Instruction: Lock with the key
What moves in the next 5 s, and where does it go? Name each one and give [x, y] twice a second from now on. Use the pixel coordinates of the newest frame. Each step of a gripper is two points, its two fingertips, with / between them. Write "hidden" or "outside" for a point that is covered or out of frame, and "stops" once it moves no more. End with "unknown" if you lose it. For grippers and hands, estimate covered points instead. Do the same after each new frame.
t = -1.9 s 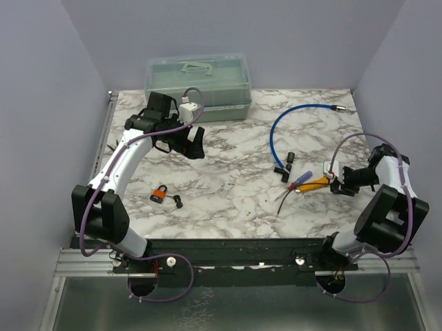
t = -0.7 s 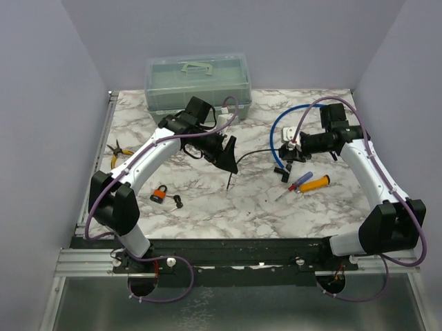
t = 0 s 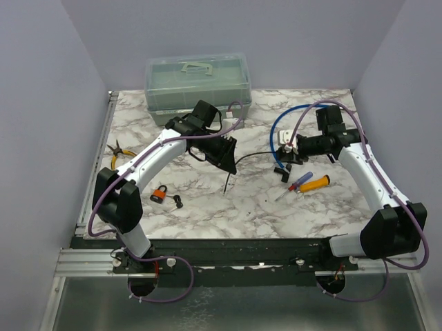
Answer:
black cable padlock: [251, 162] [244, 154] [237, 149] [237, 152] [234, 150] [235, 148] [236, 147] [237, 147] [234, 146] [233, 147] [233, 150]
robot's left gripper: [234, 170]/[237, 172] [232, 167]/[232, 168] [220, 150]/[220, 151] [220, 147]/[220, 147] [222, 142]/[222, 142] [223, 140]/[223, 140] [224, 138]/[224, 139] [225, 141]/[225, 141] [213, 138]/[216, 146] [194, 131]/[203, 149] [198, 137]/[204, 152]
robot's right gripper: [279, 159]/[278, 150] [277, 166]/[277, 146] [273, 165]/[274, 145] [267, 165]/[266, 148] [262, 166]/[260, 153] [259, 163]/[257, 155] [258, 163]/[257, 154] [257, 160]/[256, 156] [257, 158]/[257, 154] [260, 161]/[260, 158] [260, 161]/[260, 158]

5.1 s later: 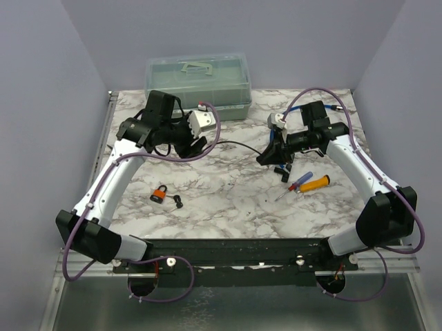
black cable padlock: [233, 151] [234, 152] [233, 150] [239, 136] [251, 124] [258, 122] [257, 123] [256, 123] [256, 125] [249, 121] [253, 105]
small silver keys: hidden hidden hidden [260, 155] [257, 148] [254, 150] [254, 150] [254, 150] [254, 152] [252, 148] [249, 136]
robot's left gripper: [199, 139]/[204, 153] [202, 142]/[206, 154] [206, 149]/[206, 150] [217, 143]/[217, 144] [239, 128]/[239, 128] [250, 124]/[250, 124] [250, 126]/[250, 127] [250, 129]/[250, 129] [250, 132]/[250, 133] [241, 127]/[249, 136] [226, 112]/[237, 119]
robot's right gripper: [260, 161]/[260, 158] [261, 162]/[260, 159] [261, 161]/[260, 158] [255, 149]/[256, 146] [252, 140]/[252, 137] [250, 141]/[250, 137] [250, 141]/[250, 138] [250, 141]/[250, 138] [249, 142]/[249, 139] [249, 137]/[249, 135] [248, 121]/[248, 120]

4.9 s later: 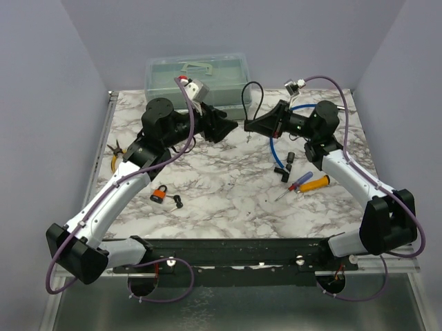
black cable padlock: [252, 106] [256, 98] [259, 95] [261, 94] [262, 93] [263, 93] [264, 92] [263, 97] [255, 109] [250, 114] [240, 107]
small silver keys: [249, 137] [249, 130] [250, 127] [252, 126] [253, 126] [253, 127] [256, 130] [257, 134] [256, 141] [252, 147] [246, 138]
robot's left gripper: [226, 113]/[237, 122] [238, 122]/[246, 127] [247, 120]/[252, 123] [249, 120]/[253, 122] [251, 120]/[254, 122] [253, 120]/[254, 120] [258, 123]/[258, 123] [241, 125]/[243, 132] [239, 112]/[242, 121] [254, 119]/[256, 122] [256, 120]/[257, 120]
robot's right gripper: [247, 124]/[248, 123] [249, 115]/[249, 114] [250, 113]/[250, 113] [251, 112]/[252, 112] [252, 111]/[252, 111] [252, 111]/[252, 112] [254, 111]/[254, 110] [255, 116]/[254, 114] [252, 130]/[251, 128] [247, 135]/[246, 133] [247, 135]/[246, 132]

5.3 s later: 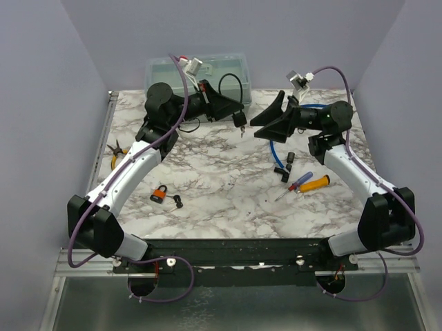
black cable padlock: [233, 101] [231, 96] [234, 97] [234, 98] [233, 98] [231, 95] [224, 99] [220, 138] [215, 185] [211, 198] [209, 198]
small silver keys: [242, 131] [243, 127] [244, 129] [244, 131] [244, 131] [243, 135] [242, 147] [243, 148] [243, 149] [244, 152] [244, 154]
robot's left gripper: [244, 104]/[244, 105] [241, 98]/[242, 98] [245, 100]/[246, 101] [244, 100]/[244, 100] [241, 98]/[241, 98] [238, 94]/[239, 94] [235, 89]/[235, 89] [224, 154]/[224, 154] [219, 200]/[219, 200] [215, 204]/[216, 204] [210, 202]/[216, 201]
robot's right gripper: [255, 132]/[251, 122] [252, 129]/[249, 122] [245, 127]/[243, 123] [242, 126]/[242, 126] [241, 125]/[241, 125] [242, 133]/[243, 133] [242, 141]/[242, 141] [243, 143]/[243, 143] [243, 145]/[243, 144] stops

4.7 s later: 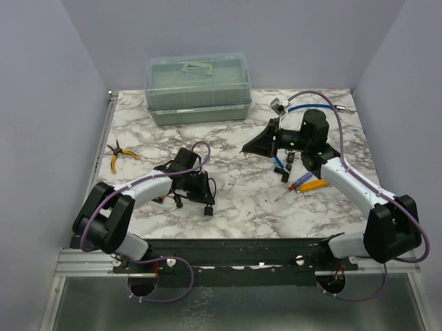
small silver keys: [244, 153] [244, 154] [245, 165] [227, 194] [225, 195] [222, 197] stops
robot's left gripper: [214, 203]/[215, 203] [205, 199]/[215, 198] [193, 177]/[212, 174] [179, 144]/[195, 135] [172, 144]/[188, 133] [172, 145]/[188, 134] [172, 146]/[188, 135] [175, 141]/[192, 134] [179, 140]/[197, 134] stops
robot's right gripper: [243, 148]/[243, 147] [243, 149]/[243, 148] [244, 160]/[244, 160] [226, 189]/[226, 189] [213, 187]/[213, 186] [220, 194]/[220, 193] [221, 197]/[220, 190] [248, 167]/[252, 158] [271, 143]/[281, 139] [271, 151]/[281, 149] [270, 159]/[278, 158]

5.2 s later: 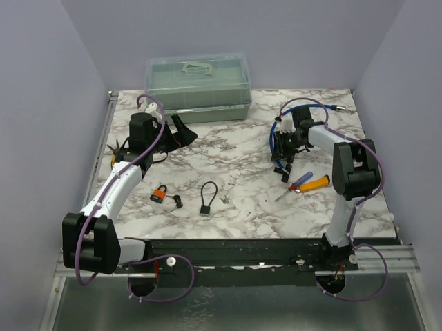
blue cable lock: [299, 127] [300, 119] [297, 117] [294, 114] [288, 118] [287, 116] [282, 109] [276, 105] [270, 101] [271, 98] [273, 93]
robot's left gripper: [179, 141]/[197, 135] [191, 133]/[209, 131] [220, 116]/[235, 115] [246, 118]/[258, 114] [260, 121]/[270, 118] [269, 121]/[269, 121] [270, 111]/[271, 111] [262, 109]/[262, 110] [255, 96]/[255, 97] [247, 86]/[247, 88] [250, 79]/[250, 80]
robot's right gripper: [272, 159]/[275, 159] [278, 136]/[278, 136] [275, 117]/[276, 117] [272, 124]/[273, 124] [267, 130]/[267, 129] [264, 135]/[265, 135] [265, 127]/[275, 120] [278, 124]/[291, 113] [285, 121]/[300, 113] [300, 121]/[316, 119] [293, 116]/[305, 112]

